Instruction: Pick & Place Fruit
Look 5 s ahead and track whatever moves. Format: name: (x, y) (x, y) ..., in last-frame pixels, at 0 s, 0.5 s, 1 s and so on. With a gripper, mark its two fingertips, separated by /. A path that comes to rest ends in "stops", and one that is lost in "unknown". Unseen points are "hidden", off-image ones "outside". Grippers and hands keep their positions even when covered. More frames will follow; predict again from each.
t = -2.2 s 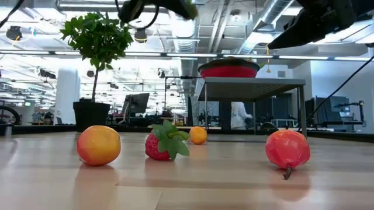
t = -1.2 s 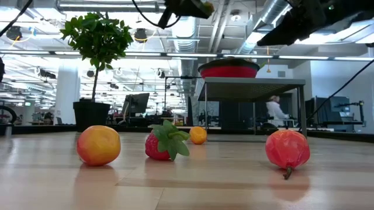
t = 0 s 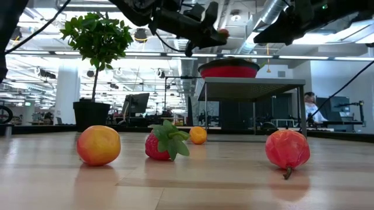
robot's left gripper: (225, 43)/(226, 43) (222, 46)/(222, 46) (223, 45)/(223, 45) (221, 46)/(225, 41) (224, 20)/(225, 19) (231, 11)/(231, 11) outside outside (162, 5)/(162, 4) (188, 1)/(188, 1) outside
robot's right gripper: (253, 40)/(253, 40) (253, 41)/(253, 41) (253, 41)/(253, 41) (253, 41)/(253, 41) (256, 36)/(256, 36) (256, 37)/(256, 37) (257, 37)/(257, 37) (258, 39)/(258, 39) (258, 39)/(258, 39) (257, 35)/(257, 35) (260, 43)/(260, 43)

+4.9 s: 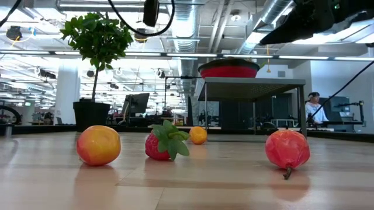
robot's left gripper: outside outside (188, 51)/(188, 51) (174, 80)/(174, 80) (175, 81)/(175, 81) (170, 84)/(181, 78) (163, 88)/(188, 73) (161, 90)/(191, 71) (161, 88)/(192, 69) (160, 97)/(190, 83) (152, 129)/(184, 124)

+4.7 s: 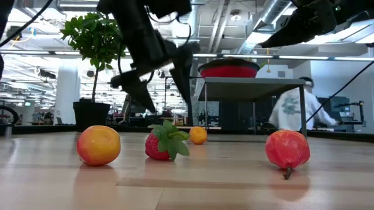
green fruit: hidden hidden hidden hidden hidden hidden hidden hidden hidden (167, 102) (177, 61)
robot's left gripper: (157, 112)/(189, 102) (150, 134)/(183, 131) (147, 142)/(180, 141) (149, 143)/(173, 143) (153, 143)/(173, 143) (153, 143)/(172, 143) (153, 143)/(172, 143) (154, 143)/(172, 142) (154, 142)/(172, 142) (163, 112)/(181, 107) (170, 64)/(185, 53)

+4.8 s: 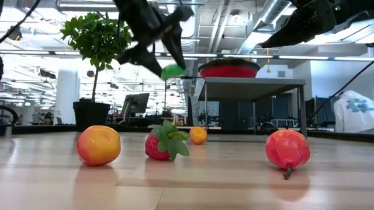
green fruit: (172, 72) (184, 44) (195, 17) (195, 15) (193, 21) (206, 34) (215, 47) (211, 55) (209, 62) hidden hidden
robot's left gripper: (168, 82)/(184, 74) (187, 32)/(198, 17) (196, 18)/(206, 2) (197, 16)/(206, 3) (191, 26)/(199, 16) (201, 43)/(209, 34) (212, 49)/(220, 42) (208, 58)/(217, 53) (207, 61)/(216, 58) (207, 60)/(217, 55) (209, 35)/(215, 30)
robot's right gripper: (261, 46)/(261, 46) (261, 46)/(261, 46) (265, 53)/(265, 53) (271, 33)/(271, 33) (268, 34)/(268, 34) (266, 32)/(266, 32) (265, 26)/(265, 26) stops

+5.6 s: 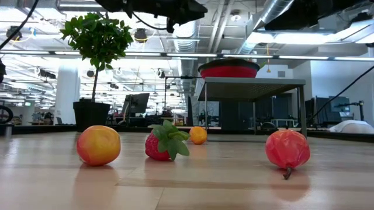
robot's left gripper: (205, 15)/(208, 12) outside outside outside outside outside outside (202, 7)/outside (208, 27)/(212, 15) (208, 29)/(213, 18) (204, 50)/(220, 19)
robot's right gripper: (265, 28)/(265, 28) (269, 28)/(269, 28) (283, 11)/(283, 11) (287, 11)/(287, 11) (278, 11)/(278, 11) (276, 16)/(276, 16) (276, 16)/(276, 16) (277, 15)/(277, 15) (277, 15)/(277, 15) (277, 15)/(277, 15) (278, 19)/(278, 19)

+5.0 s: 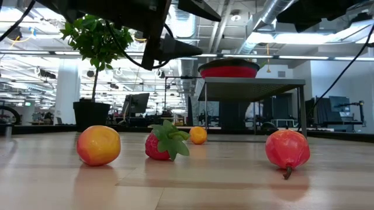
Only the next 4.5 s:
small orange: (198, 135) (198, 135) (198, 135) (198, 135) (198, 135) (198, 135) (197, 135) (195, 135) (194, 135) (199, 91)
robot's left gripper: (204, 50)/(220, 19) (203, 58)/(222, 23) (186, 89)/(204, 72) (182, 121)/(202, 111) (181, 143)/(202, 140) (184, 140)/(204, 138) (185, 140)/(206, 137) (189, 140)/(204, 136) (192, 139)/(201, 137) (199, 110)/(208, 103)

